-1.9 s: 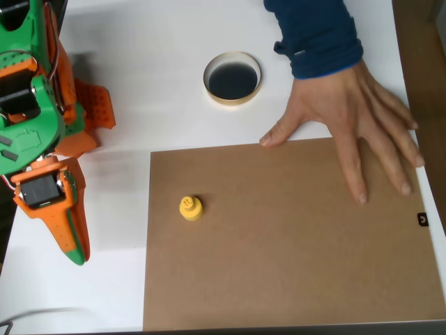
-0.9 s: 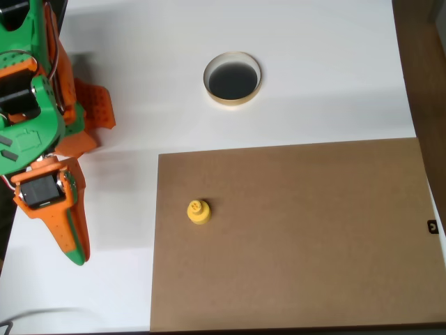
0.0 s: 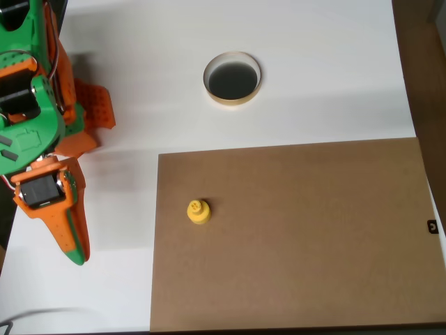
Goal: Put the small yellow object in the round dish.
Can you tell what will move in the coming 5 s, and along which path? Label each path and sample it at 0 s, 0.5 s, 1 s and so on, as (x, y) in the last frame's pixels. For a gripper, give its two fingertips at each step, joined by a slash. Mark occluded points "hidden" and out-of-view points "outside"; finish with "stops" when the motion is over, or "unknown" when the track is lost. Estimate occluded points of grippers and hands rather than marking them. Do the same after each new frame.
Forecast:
gripper: (87, 264)/(87, 264) (106, 256)/(106, 256) (105, 241)/(105, 241) (31, 273)/(27, 278) (43, 282)/(31, 308) (98, 257)/(108, 293) (146, 235)/(170, 269) (174, 207)/(204, 232) (186, 187)/(217, 204) (186, 193)/(216, 211) (188, 200)/(217, 217)

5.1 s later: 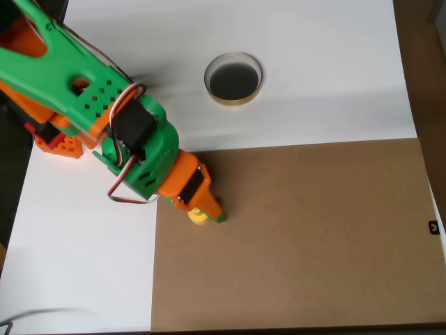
small yellow object: (199, 211) (196, 210) (203, 208) (224, 171) (231, 99) (217, 62) (220, 63) (223, 67) (228, 81) (229, 84) hidden
gripper: (188, 202)/(216, 218) (186, 207)/(201, 216) (193, 205)/(204, 212) (220, 171)/(233, 174) (221, 97)/(235, 93) (214, 67)/(226, 61) (226, 67)/(237, 61) (218, 71)/(229, 65) (215, 82)/(233, 73) (230, 70)/(252, 58) (237, 136)/(264, 130)

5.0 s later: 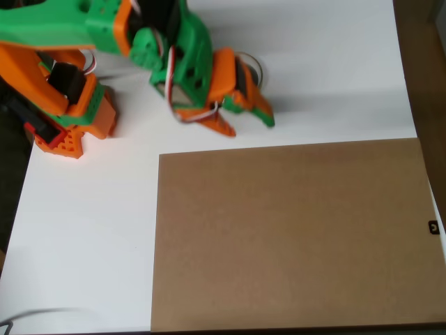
gripper: (237, 136)/(264, 130) (224, 193)/(252, 196) (185, 249)/(205, 264) (125, 290)/(133, 316) (82, 292)/(78, 316) (70, 279)/(62, 299) (65, 263)/(54, 278) (61, 259)/(58, 263) (53, 266)/(53, 266) stops

